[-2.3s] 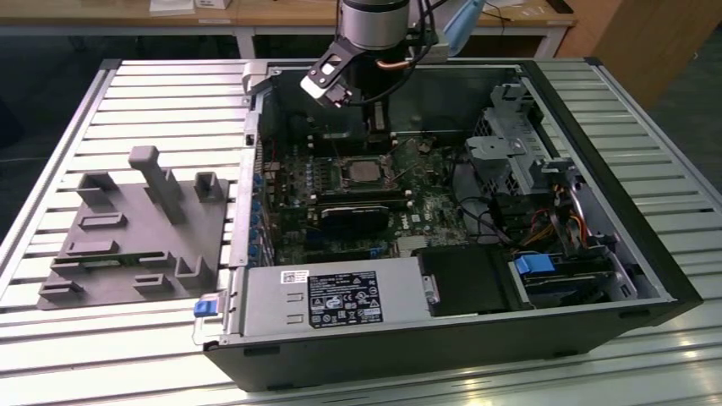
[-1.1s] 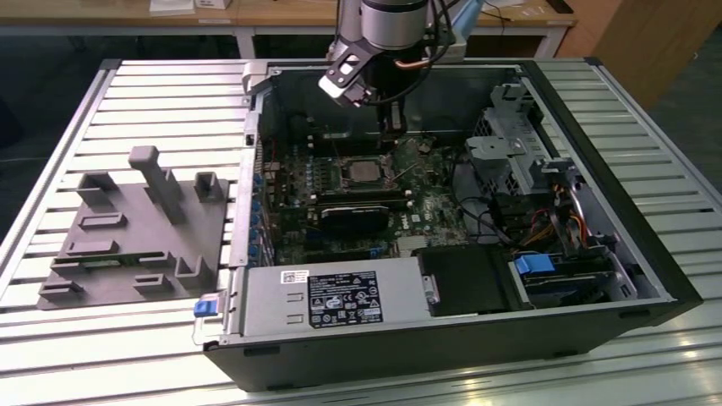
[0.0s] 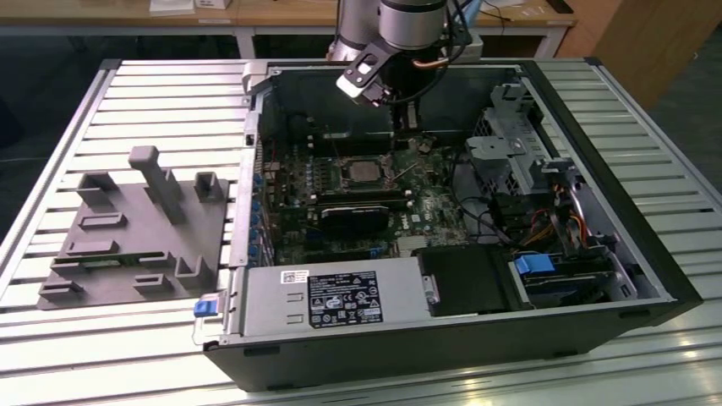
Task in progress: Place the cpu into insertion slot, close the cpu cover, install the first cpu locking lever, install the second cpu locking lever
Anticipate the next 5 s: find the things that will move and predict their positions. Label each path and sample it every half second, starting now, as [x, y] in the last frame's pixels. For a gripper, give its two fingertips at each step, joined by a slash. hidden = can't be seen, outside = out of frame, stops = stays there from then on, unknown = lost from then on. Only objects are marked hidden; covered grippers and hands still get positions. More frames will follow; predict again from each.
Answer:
gripper: [400, 154]/[400, 154] [401, 153]/[401, 152] [402, 150]/[402, 150] [403, 150]/[403, 150] [408, 150]/[408, 150] [412, 150]/[412, 150] [417, 150]/[417, 149] [422, 149]/[422, 149] stops

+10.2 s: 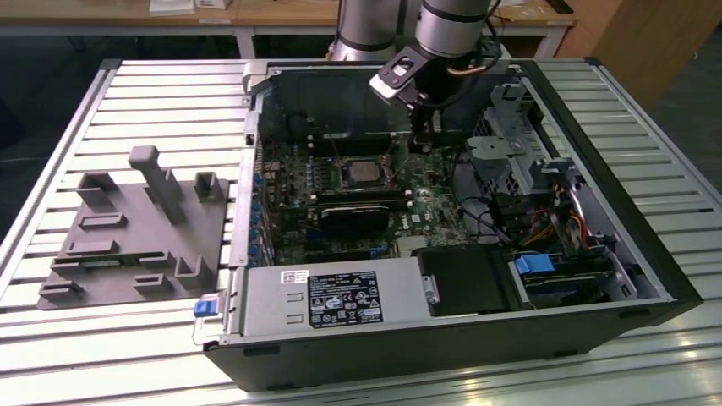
metal CPU socket cover: [397, 157] [392, 155] [381, 160] [367, 170] stops
gripper: [414, 157]/[414, 156] [407, 157]/[407, 157] [397, 158]/[397, 157] [393, 158]/[393, 158] [390, 158]/[390, 158] [387, 159]/[387, 158] [384, 160]/[384, 160] [379, 162]/[379, 162] [375, 164]/[375, 164] [371, 167]/[371, 167] [367, 169]/[367, 169]

